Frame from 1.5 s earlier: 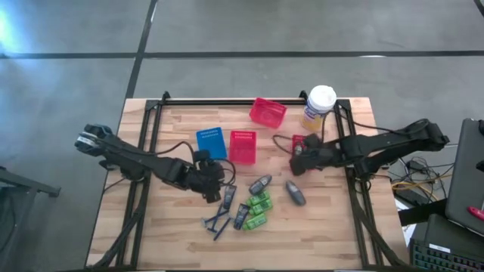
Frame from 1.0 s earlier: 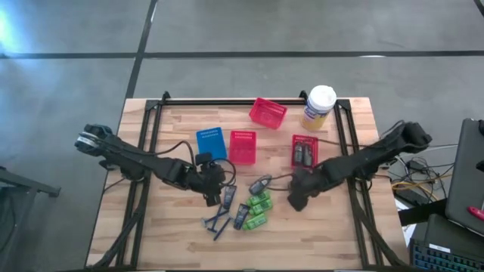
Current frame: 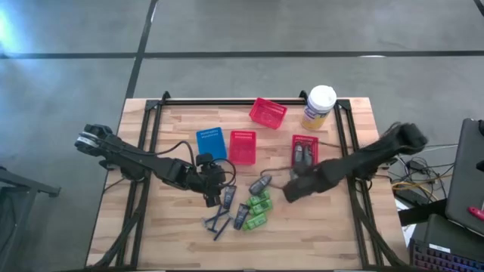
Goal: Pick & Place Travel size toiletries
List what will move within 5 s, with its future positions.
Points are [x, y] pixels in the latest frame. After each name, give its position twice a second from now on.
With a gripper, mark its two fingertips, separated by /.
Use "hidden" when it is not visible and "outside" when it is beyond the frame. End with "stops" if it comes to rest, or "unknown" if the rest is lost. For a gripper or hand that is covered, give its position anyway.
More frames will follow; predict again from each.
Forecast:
gray roll-on bottle: [294, 177] hidden hidden hidden [306, 153] stops
red plastic basket: [268, 113] [268, 113] [268, 113] [268, 113] [268, 113] [268, 113] [268, 113] [268, 113] [270, 116] [271, 126] [273, 135]
robot's left gripper: [223, 174]/[226, 186] [226, 171]/[229, 183] [240, 144]/[242, 155] [240, 129]/[241, 135] [211, 145]/[212, 149] [207, 144]/[209, 148] [207, 144]/[209, 148] [207, 144]/[209, 148] [207, 144]/[209, 148] [208, 143]/[209, 148] [206, 146]/[207, 151]
robot's right gripper: [294, 189]/[302, 185] [300, 159]/[309, 159] [297, 155]/[312, 154] [284, 155]/[296, 147] [270, 133]/[278, 124] [271, 129]/[276, 121] [273, 125]/[276, 120] [271, 131]/[274, 125] [276, 129]/[276, 129] [268, 133]/[269, 133] [259, 150]/[259, 150]

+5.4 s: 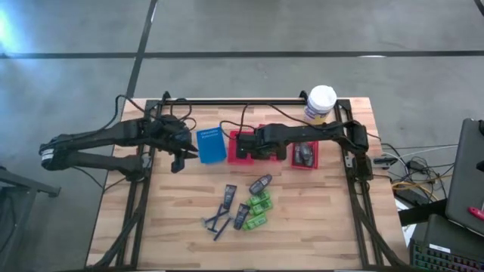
gray roll-on bottle: [260, 184] hidden hidden hidden hidden [262, 184] [270, 173] [292, 157] [296, 153] hidden hidden
robot's left gripper: [197, 151]/[197, 157] [196, 151]/[196, 157] [197, 154]/[197, 159] [202, 150]/[203, 154] [204, 147]/[205, 152] [204, 148]/[206, 152] [204, 148]/[206, 152] [204, 148]/[206, 152] [204, 148]/[205, 153] stops
robot's right gripper: [257, 156]/[257, 156] [263, 157]/[267, 157] [258, 178]/[262, 168] [267, 187]/[261, 175] [261, 189]/[255, 178] [259, 190]/[255, 181] [258, 185]/[258, 175] [285, 151]/[295, 150] [289, 149]/[299, 150] [293, 150]/[306, 150] [292, 151]/[303, 150]

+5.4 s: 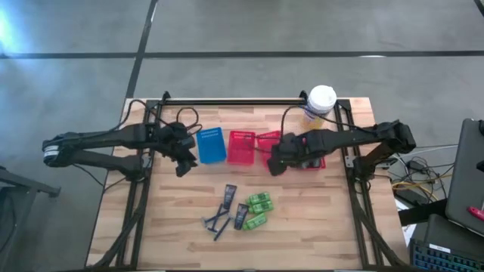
dark blue tube: [229, 196] [229, 196] [229, 196] hidden hidden hidden hidden hidden hidden [207, 143] hidden
robot's left gripper: [195, 160]/[197, 166] [196, 166]/[200, 176] [200, 189]/[205, 199] [217, 188]/[226, 196] [224, 192]/[232, 200] [226, 197]/[236, 204] [224, 196]/[231, 203] [227, 195]/[230, 197] [215, 150]/[218, 151] [206, 146]/[211, 145] [214, 145]/[219, 150]
robot's right gripper: [279, 166]/[291, 161] [280, 190]/[294, 180] [287, 201]/[296, 189] [286, 194]/[298, 183] [290, 195]/[302, 185] [292, 197]/[304, 187] [293, 199]/[305, 188] [294, 200]/[305, 190] [293, 195]/[305, 186] [292, 194]/[306, 185] [283, 208]/[291, 193]

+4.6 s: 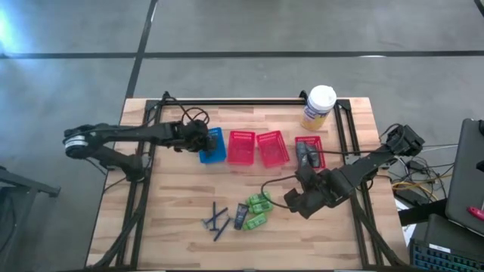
blue disposable razor: [214, 217] [214, 217] [214, 217] [214, 217] [214, 217] [210, 215] [208, 213] [208, 206] [213, 192] [228, 170] [241, 152]
robot's left gripper: [205, 146]/[211, 146] [214, 152]/[219, 158] [203, 192]/[208, 198] [211, 201]/[219, 205] [211, 209]/[218, 213] [213, 210]/[216, 212] [214, 208]/[216, 209] [213, 203]/[215, 204] [222, 173]/[223, 175] [240, 144]/[241, 144] [237, 141]/[244, 144]
robot's right gripper: [292, 194]/[306, 185] [282, 208]/[290, 194] [283, 205]/[290, 193] [283, 209]/[292, 195] [287, 210]/[297, 196] [282, 219]/[287, 203] [275, 235]/[271, 220] [265, 234]/[261, 221] [266, 234]/[262, 219] stops

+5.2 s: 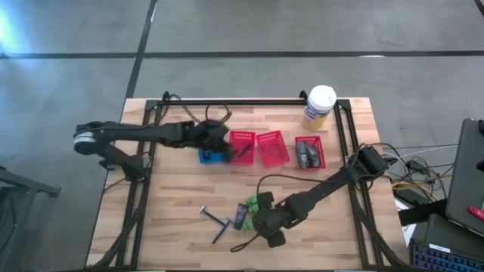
small green bottle: [255, 222] [255, 222] [254, 214] [263, 182] hidden hidden [274, 153] stops
small green bottle: [258, 199] [258, 199] [258, 199] [258, 199] [258, 199] [258, 199] [258, 199] [258, 199] [257, 199] [256, 194] [259, 175]
robot's left gripper: [232, 146]/[238, 151] [211, 166]/[214, 175] [200, 175]/[203, 184] [197, 175]/[198, 185] [191, 161]/[193, 169] [165, 116]/[168, 118] [151, 111]/[157, 110] [146, 123]/[152, 119] [136, 130]/[142, 124] stops
robot's right gripper: [261, 230]/[258, 214] [261, 231]/[257, 218] [262, 222]/[261, 215] [268, 187]/[271, 181] [274, 159]/[279, 155] [273, 157]/[281, 153] [268, 160]/[277, 151] [271, 195]/[272, 183] [264, 199]/[263, 187] [261, 201]/[260, 193] [267, 175]/[271, 169]

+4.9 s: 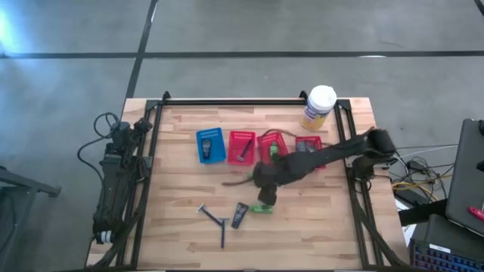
small green bottle: [259, 175] hidden hidden [268, 153] stops
robot's left gripper: [136, 130]/[142, 124] [136, 130]/[142, 124] [137, 131]/[143, 124] [137, 131]/[143, 124] [137, 131]/[143, 124] [145, 129]/[148, 122] [150, 96]/[153, 95] [193, 124]/[199, 130] [208, 151]/[213, 160] [229, 183]/[234, 192] [233, 209]/[242, 216]
robot's right gripper: [263, 184]/[266, 178] [277, 157]/[283, 154] [270, 158]/[278, 148] [273, 195]/[271, 181] [272, 197]/[272, 183] [270, 195]/[271, 183] [270, 193]/[271, 180] [271, 190]/[275, 178] [278, 191]/[281, 180] [294, 179]/[297, 170] [295, 181]/[298, 170]

